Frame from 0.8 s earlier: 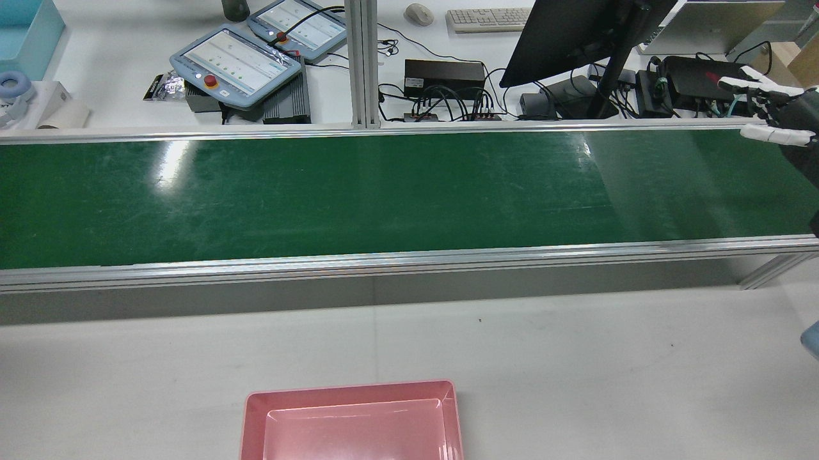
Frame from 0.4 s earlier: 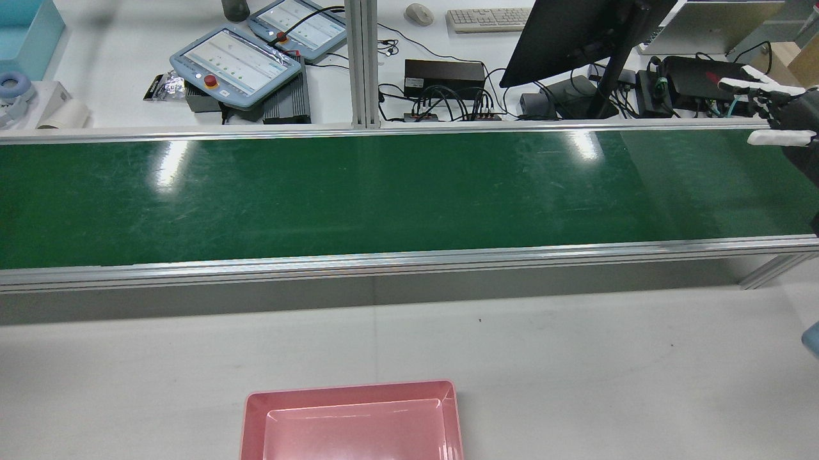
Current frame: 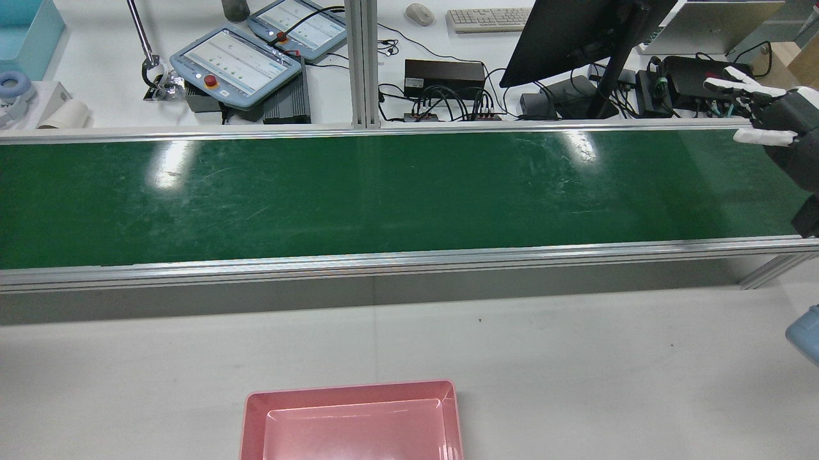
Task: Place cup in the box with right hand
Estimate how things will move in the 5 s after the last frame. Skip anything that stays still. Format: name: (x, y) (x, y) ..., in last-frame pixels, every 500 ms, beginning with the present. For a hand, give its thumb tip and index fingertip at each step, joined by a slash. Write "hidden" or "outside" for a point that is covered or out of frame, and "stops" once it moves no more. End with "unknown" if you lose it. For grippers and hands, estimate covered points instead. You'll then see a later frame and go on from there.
light blue plastic cup: hidden (4, 172) (64, 168) (126, 164) (193, 162) (258, 160) (344, 158) (409, 156) (482, 154) (565, 152) (616, 151)
right robot hand: (735, 135)/(706, 82) (706, 137)/(681, 82) (701, 141)/(677, 85) (695, 145)/(672, 88) (692, 148)/(668, 91) (693, 156)/(664, 99) (686, 156)/(660, 103) (683, 157)/(658, 104) (683, 163)/(655, 108) (683, 169)/(651, 113) (678, 171)/(648, 115)

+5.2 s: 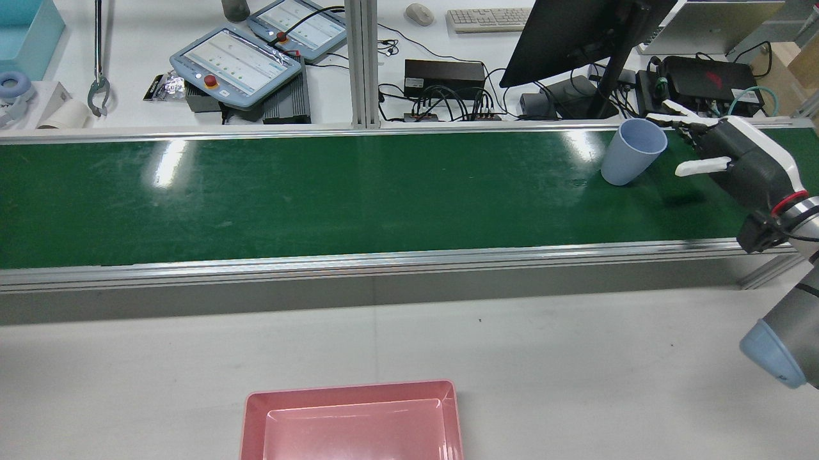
light blue plastic cup: (633, 151) (684, 121) (721, 98) (653, 129) (503, 270) (435, 367) (433, 374) (434, 438) (435, 459) stops
right robot hand: (676, 171)/(646, 116) (686, 145)/(667, 97) (687, 126)/(677, 83) (616, 164)/(600, 117) (477, 311)/(443, 259) (416, 410)/(369, 332) (420, 426)/(371, 323) (536, 290)/(484, 195) (650, 194)/(596, 106) (759, 108)/(726, 45) (747, 105)/(719, 47)

